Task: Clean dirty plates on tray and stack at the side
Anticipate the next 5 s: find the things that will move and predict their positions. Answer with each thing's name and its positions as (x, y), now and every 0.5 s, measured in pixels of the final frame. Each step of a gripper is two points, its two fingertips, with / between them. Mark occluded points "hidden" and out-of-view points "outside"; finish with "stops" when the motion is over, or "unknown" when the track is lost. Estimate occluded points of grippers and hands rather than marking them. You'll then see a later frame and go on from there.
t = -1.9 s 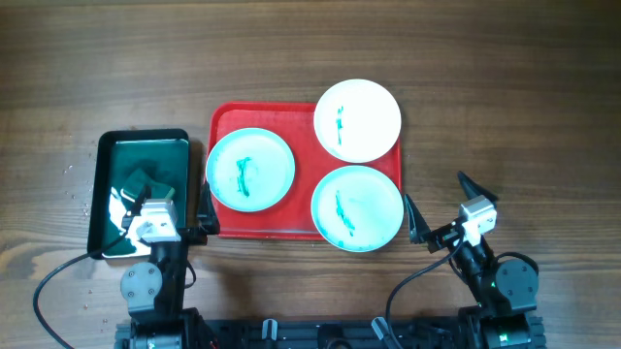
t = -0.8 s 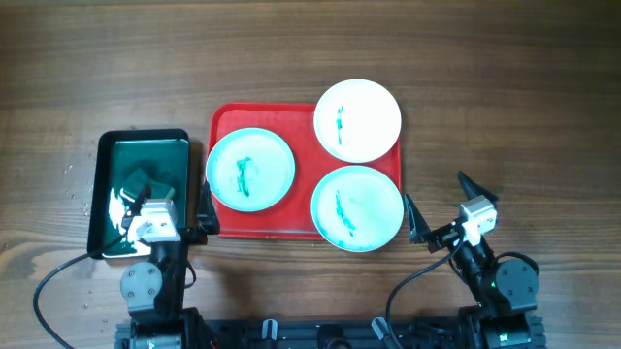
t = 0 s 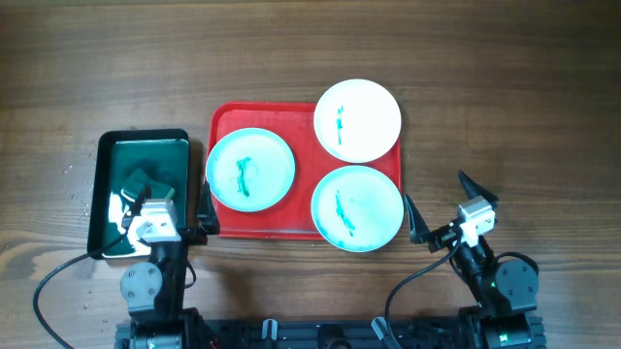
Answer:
robot's left gripper: (150, 185)/(203, 183) (149, 187)/(202, 184) (135, 155)/(194, 154) (134, 172)/(194, 169) (129, 159)/(185, 144) (124, 179)/(163, 143) (96, 202)/(126, 159) (107, 200)/(131, 167) (120, 191)/(137, 165) (145, 198)/(156, 185) (149, 185)/(149, 185)
robot's right gripper: (407, 195)/(457, 172) (411, 191)/(458, 171) (427, 186)/(485, 158) (404, 148)/(452, 126) (343, 134)/(378, 133) (301, 139)/(324, 137) (280, 158)/(297, 151) (290, 156)/(291, 155) stops

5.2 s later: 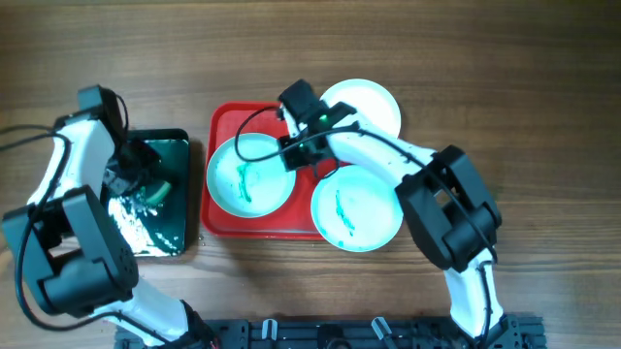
light teal plate: (251, 175) (254, 172) (259, 174) (260, 174) (262, 159) (266, 146) (263, 149) (264, 155) (268, 158) (275, 137) (261, 133)
green sponge: (149, 187) (191, 156) (230, 171) (259, 184) (253, 168) (249, 152) (248, 148) (242, 137) (228, 126) (188, 137) (186, 132)
robot's left gripper: (148, 181)/(148, 181) (203, 138)/(203, 138) (237, 166)/(237, 166) (266, 178)/(266, 178) (241, 188)/(241, 188) (263, 148)/(263, 148) (260, 145)/(260, 145) (265, 168)/(265, 168) (214, 111)/(214, 111) (185, 126)/(185, 126) (184, 122)/(184, 121)
robot's right gripper: (290, 159)/(291, 159) (293, 158)/(294, 158) (296, 155)/(297, 155) (298, 154)/(298, 154) (298, 158)/(299, 158) (306, 150)/(307, 150) (304, 150)/(304, 150) (306, 154)/(306, 154) (308, 160)/(308, 160) (319, 129)/(319, 129) (293, 129)/(293, 129)

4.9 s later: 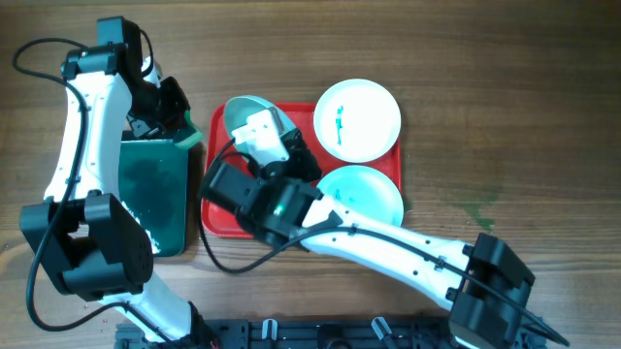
light teal plate: (261, 133) (259, 134) (312, 121) (401, 98) (472, 142) (464, 164) stops
light blue plate: (357, 208) (357, 208) (357, 208) (357, 208) (357, 208) (357, 208) (357, 208) (356, 205) (359, 210) (297, 179) (272, 167)
green sponge: (186, 133) (187, 131) (201, 130) (224, 129) (224, 127) (224, 126) (225, 126) (225, 126) (225, 126) (224, 127) (230, 141)
robot's left gripper: (184, 123)/(184, 122) (184, 120)/(184, 120) (203, 119)/(203, 118) (224, 118)/(224, 118) (223, 115)/(223, 115) (222, 115)/(223, 115) (222, 115)/(223, 115) (222, 115)/(223, 115) (222, 115)/(223, 115) (222, 116)/(222, 116) (221, 123)/(221, 122)
robot's right gripper: (296, 130)/(296, 130) (295, 120)/(295, 120) (307, 129)/(307, 129) (432, 103)/(432, 103) (514, 165)/(515, 165) (495, 177)/(507, 187) (403, 181)/(418, 184) (394, 201)/(404, 202) (404, 213)/(404, 213) (322, 165)/(323, 165) (304, 170)/(316, 172)

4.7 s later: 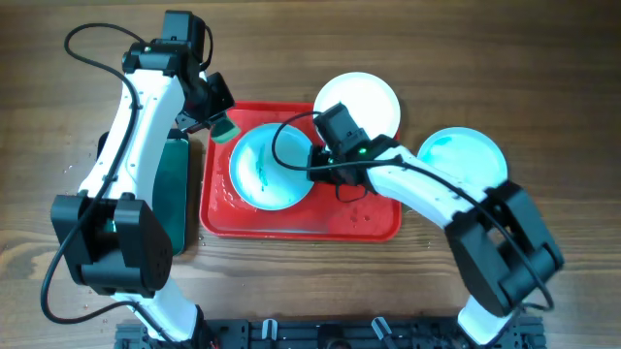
light blue plate: (273, 167) (271, 168) (270, 169) (269, 168) (269, 170) (268, 172) stops
green sponge: (223, 128) (235, 149) (247, 170) (256, 171) (272, 172) (271, 164) (264, 167) (251, 184) (255, 175) (254, 167) (244, 156)
robot's left gripper: (220, 117)/(220, 117) (223, 130)/(223, 130) (253, 168)/(253, 168) (268, 168)/(268, 168) (262, 175)/(262, 175) (260, 153)/(260, 153) (292, 172)/(292, 172) (241, 181)/(241, 181) (270, 163)/(270, 163) (269, 188)/(269, 188) (232, 147)/(232, 147)

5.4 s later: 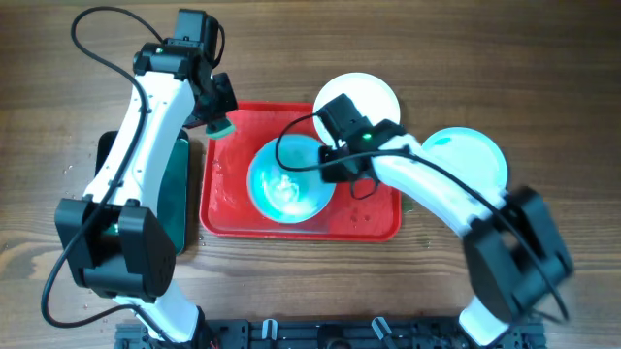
light blue plate: (291, 178) (311, 139) (308, 119) (341, 154) (454, 134) (462, 169) stops
white plate: (356, 114) (356, 114) (356, 114) (356, 114) (356, 114) (356, 114) (354, 118) (343, 134) (332, 150) (323, 152) (315, 151)
robot's right gripper: (337, 167)/(338, 167) (351, 136)/(351, 136) (341, 125)/(341, 125) (360, 151)/(361, 151) (523, 159)/(523, 159) (496, 180)/(511, 191) (410, 113)/(424, 119) (373, 142)/(383, 146) (343, 182)/(348, 183) (367, 123)/(380, 121) (353, 146)/(353, 146)

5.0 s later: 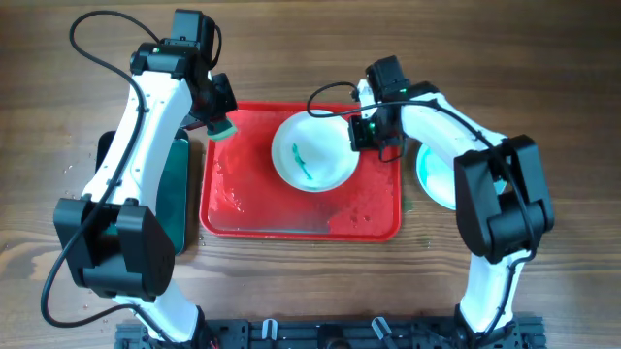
white plate: (315, 151) (302, 154) (288, 156) (280, 158) (279, 159) (279, 161) (283, 169) (308, 154) (324, 138) (335, 135) (404, 131)
green sponge: (219, 126) (249, 144) (278, 161) (296, 168) (297, 160) (292, 150) (262, 134) (242, 132) (232, 134) stops
robot's left gripper: (217, 114)/(217, 114) (246, 135)/(246, 135) (272, 162)/(272, 162) (286, 145)/(287, 145) (267, 166)/(267, 166) (281, 141)/(281, 141) (260, 164)/(260, 164) (227, 112)/(227, 112) (229, 120)/(229, 120) stops
robot's right gripper: (353, 146)/(353, 146) (321, 161)/(321, 161) (321, 161)/(321, 161) (320, 160)/(321, 161) (319, 161)/(319, 161) (319, 161)/(319, 161) (321, 168)/(322, 168) (367, 137)/(367, 137) (350, 136)/(351, 136) (349, 141)/(350, 141) (484, 140)/(484, 140)

